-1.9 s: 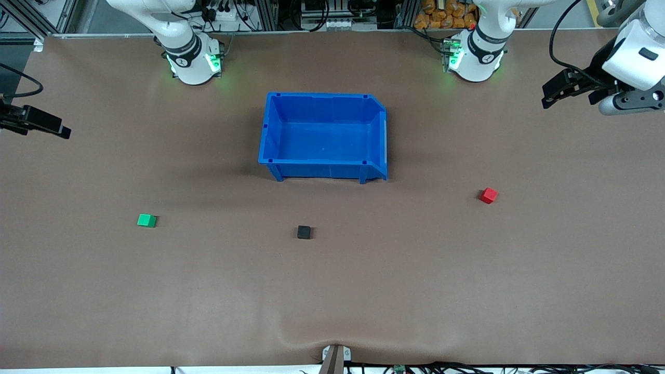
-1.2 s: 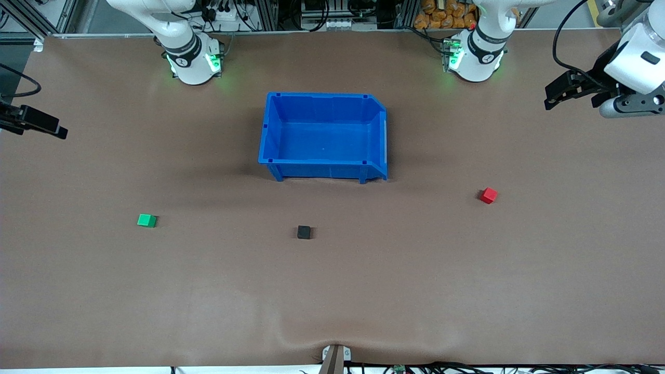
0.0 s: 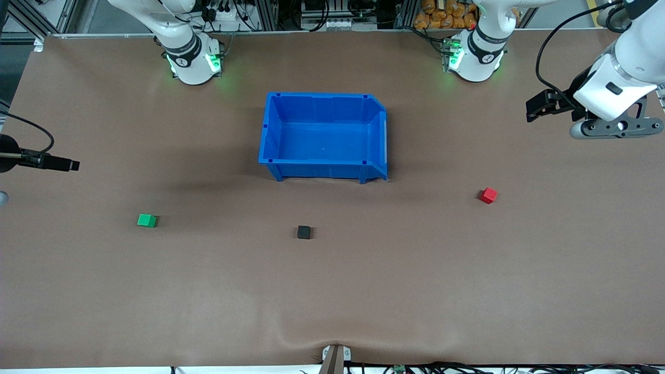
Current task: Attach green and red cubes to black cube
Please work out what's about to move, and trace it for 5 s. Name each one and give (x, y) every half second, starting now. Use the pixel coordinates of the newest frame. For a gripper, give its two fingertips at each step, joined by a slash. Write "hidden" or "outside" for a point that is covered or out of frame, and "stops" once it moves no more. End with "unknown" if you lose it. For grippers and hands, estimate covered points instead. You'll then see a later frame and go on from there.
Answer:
robot's left gripper: (532, 122)/(574, 121) (526, 137)/(567, 133) (527, 145)/(565, 135) (524, 171)/(552, 155) (526, 185)/(545, 164) (509, 192)/(523, 170) (495, 201)/(507, 179) (491, 203)/(502, 183) (490, 202)/(499, 185) (492, 201)/(498, 188) (494, 207)/(497, 196)
robot's right gripper: (45, 159)/(78, 166) (63, 169)/(92, 175) (78, 191)/(106, 194) (97, 192)/(124, 195) (104, 196)/(130, 199) (110, 202)/(136, 205) (125, 211)/(151, 213) (132, 216)/(158, 215) (132, 218)/(158, 218) (132, 219)/(157, 220) (142, 217)/(155, 218)

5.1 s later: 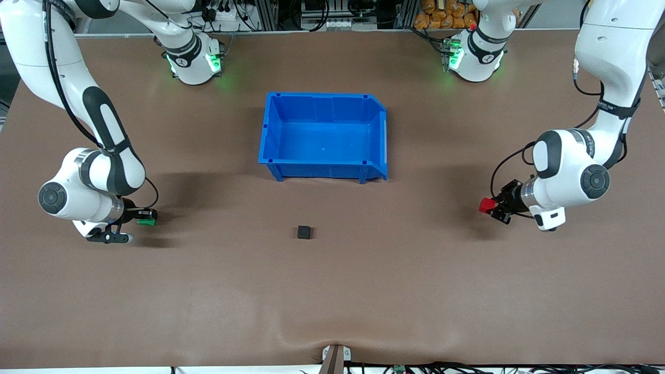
green cube: (146, 220) (144, 225) (167, 230) (195, 235) (211, 238) hidden hidden hidden hidden (291, 232) (291, 232)
red cube: (487, 206) (495, 210) (481, 214) (464, 217) (444, 219) (428, 219) (419, 217) (410, 214) (393, 214) (355, 219) (332, 223)
robot's left gripper: (491, 211)/(495, 200) (499, 216)/(504, 204) (489, 227)/(493, 214) (470, 227)/(472, 214) (450, 222)/(450, 209) (429, 223)/(429, 209) (425, 222)/(425, 208) (415, 219)/(416, 206) (398, 217)/(399, 204) (358, 223)/(360, 210) (329, 228)/(331, 216)
robot's right gripper: (144, 216)/(155, 216) (140, 221)/(151, 219) (150, 236)/(159, 228) (184, 241)/(190, 230) (233, 239)/(236, 228) (277, 234)/(278, 222) (286, 235)/(287, 224) (288, 240)/(289, 225) (286, 247)/(289, 219) (246, 254)/(255, 224) (152, 266)/(173, 236)

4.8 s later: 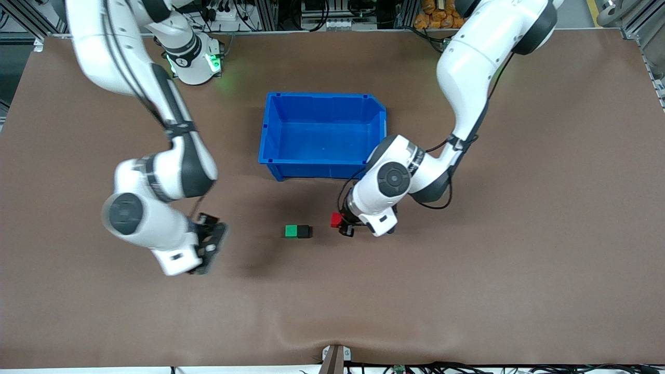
green cube: (291, 232) (291, 232) (291, 232) (291, 232) (294, 227) (303, 222) (310, 222) stops
red cube: (337, 220) (328, 226) (320, 232) (316, 232) (318, 227) (325, 222) (331, 222) stops
black cube: (304, 232) (304, 232) (304, 232) (303, 232) (306, 227) (314, 222) (321, 222) stops
robot's left gripper: (340, 224)/(342, 212) (326, 232)/(327, 220) (323, 235)/(323, 224) (318, 235)/(317, 223) (319, 231)/(319, 219) (328, 225)/(328, 213) (335, 225)/(335, 213) (354, 236)/(364, 207) (448, 211)/(472, 183) (534, 172)/(571, 153) (567, 134)/(609, 119)
robot's right gripper: (202, 263)/(216, 233) (109, 253)/(139, 227) (82, 211)/(119, 198) (49, 180)/(89, 173) (43, 161)/(80, 168) (42, 145)/(81, 150) (38, 139)/(78, 139) (34, 140)/(74, 138) (39, 141)/(78, 141) stops

